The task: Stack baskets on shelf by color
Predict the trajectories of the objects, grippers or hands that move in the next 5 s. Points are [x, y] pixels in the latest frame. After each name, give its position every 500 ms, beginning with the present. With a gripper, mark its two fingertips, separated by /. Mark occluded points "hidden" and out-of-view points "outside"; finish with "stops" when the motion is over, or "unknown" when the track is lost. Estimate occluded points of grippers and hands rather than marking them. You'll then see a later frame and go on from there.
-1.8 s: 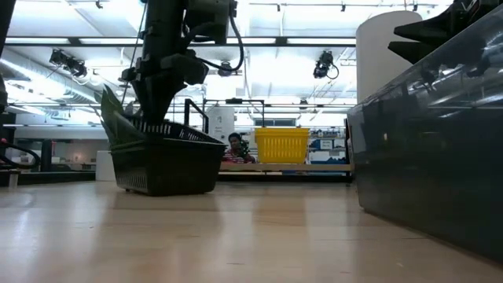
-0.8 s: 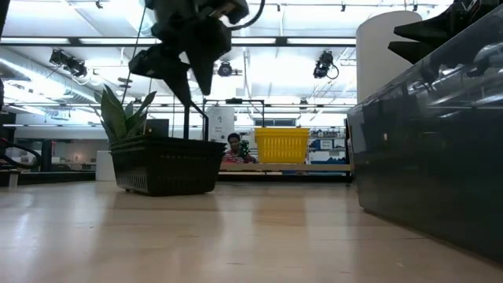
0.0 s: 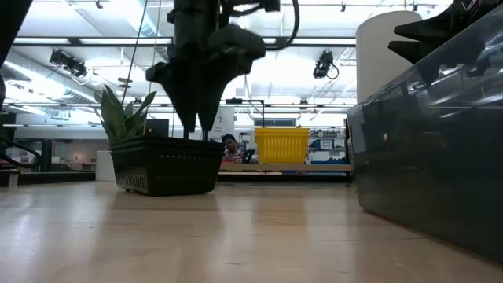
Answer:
black plastic basket: [167, 163] [167, 163] [197, 137] [226, 108] [224, 119] [219, 138] [216, 144] [220, 144] stops
black plastic basket: [167, 167] [167, 167] [197, 143] [226, 113] [224, 123] [219, 141] [216, 148] [220, 148] stops
robot's left gripper: [190, 133]/[206, 131] [175, 173]/[185, 176] [180, 137]/[180, 137] [225, 92]/[225, 92] [216, 122]/[216, 122] [209, 143]/[208, 143] [209, 138]/[207, 143] [216, 127]/[214, 130] [241, 107]/[243, 107] [265, 84]/[267, 83] [246, 42]/[248, 38]

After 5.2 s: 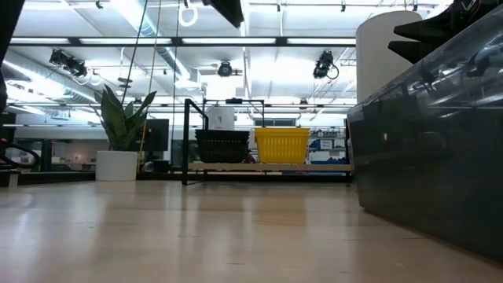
robot's left gripper: [239, 28]/[241, 24] [235, 26]/[237, 21] [209, 44]/[211, 37] [181, 33]/[181, 27] [145, 30]/[142, 24] [130, 29]/[129, 28] [129, 51]/[129, 51] [129, 67]/[129, 67] stops
robot's right gripper: [394, 30]/[388, 44] [394, 30]/[387, 44] [394, 30]/[388, 44] [394, 30]/[388, 44] [394, 30]/[388, 44] [395, 25]/[388, 40] [399, 22]/[390, 40] [389, 47]/[382, 64] [367, 74]/[368, 86] [342, 71]/[344, 84] [365, 81]/[360, 92]

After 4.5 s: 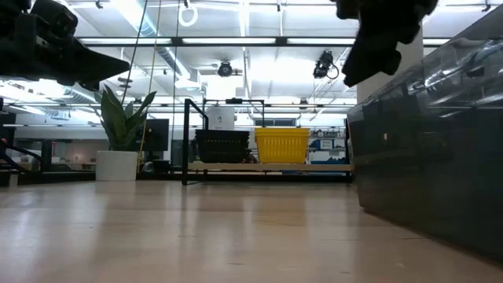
translucent gray bin: [439, 146] [439, 146] [439, 146] [442, 146] [438, 70] [436, 22] [442, 24] [441, 75] [439, 130] [440, 141] [439, 141]
robot's right gripper: [342, 71]/[344, 84] [365, 81]/[360, 92] [374, 123]/[361, 127] [374, 135]/[373, 135] [362, 77]/[362, 77] [364, 25]/[364, 25] [376, 36]/[376, 36] [368, 66]/[368, 66] [367, 92]/[367, 93] [370, 94]/[370, 96] [375, 99]/[374, 102]

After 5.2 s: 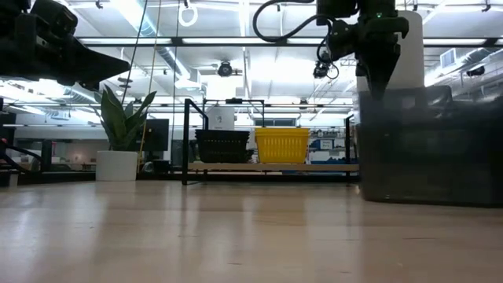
translucent gray bin: [439, 141] [441, 103] [438, 96] [442, 133] [442, 143] [442, 143] [442, 143] [440, 143] [439, 143] [435, 143] [429, 143]
robot's right gripper: [374, 100]/[374, 101] [378, 96]/[378, 96] [377, 103]/[377, 103] [381, 118]/[381, 121] [414, 89]/[414, 97] [465, 99]/[461, 106] outside outside outside outside [439, 32]/[439, 32]

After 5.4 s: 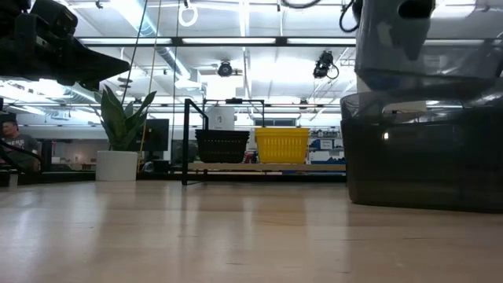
translucent gray bin: [429, 143] [431, 143] [438, 143] [445, 143] [451, 143] [451, 143] [451, 143] [452, 143] [453, 143] [454, 143] [445, 127]
translucent gray bin: [430, 162] [431, 162] [438, 162] [446, 162] [451, 162] [451, 162] [451, 162] [452, 162] [453, 161] [454, 161] [445, 144]
translucent gray bin: [434, 41] [432, 88] [438, 98] [445, 107] [450, 115] [450, 115] [450, 115] [451, 115] [453, 117] [453, 119] [446, 106]
robot's right gripper: [412, 59]/[412, 59] [404, 82]/[404, 83] [401, 99]/[401, 100] [399, 100]/[399, 100] [400, 97]/[400, 102] [379, 78]/[381, 85] [391, 33]/[391, 52] [437, 61]/[429, 77] [449, 93]/[440, 104] [442, 125]/[433, 130] [458, 136]/[452, 139]

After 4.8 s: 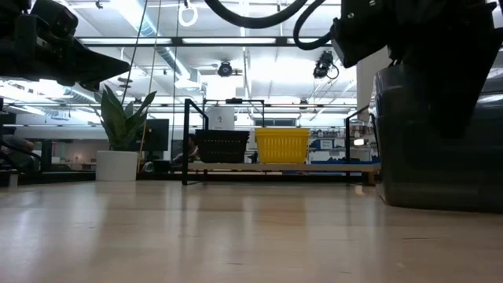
stack of yellow baskets: [281, 145] [281, 145] [281, 145] [281, 145] [281, 145] [281, 145] [281, 145] [276, 145] [272, 145] stops
translucent gray bin: [454, 143] [433, 104] [404, 73] [351, 75] [342, 78] [342, 90] [345, 103] [342, 108] [336, 112] [338, 121] [340, 131]
translucent gray bin: [454, 160] [433, 120] [403, 88] [349, 86] [340, 88] [341, 99] [345, 112] [341, 117] [334, 120] [337, 129] [339, 138]
translucent gray bin: [454, 120] [434, 84] [406, 56] [353, 61] [343, 67] [343, 81] [346, 93] [343, 98] [337, 103] [339, 113] [340, 122]
robot's right gripper: [451, 137]/[442, 140] [467, 120]/[465, 120] [401, 62]/[400, 63] [351, 67]/[350, 67] [340, 67]/[340, 67] [340, 82]/[340, 82] [347, 97]/[346, 97] [340, 99]/[340, 99] [332, 104]/[332, 104] [343, 123]/[342, 123] [346, 122]/[344, 122]

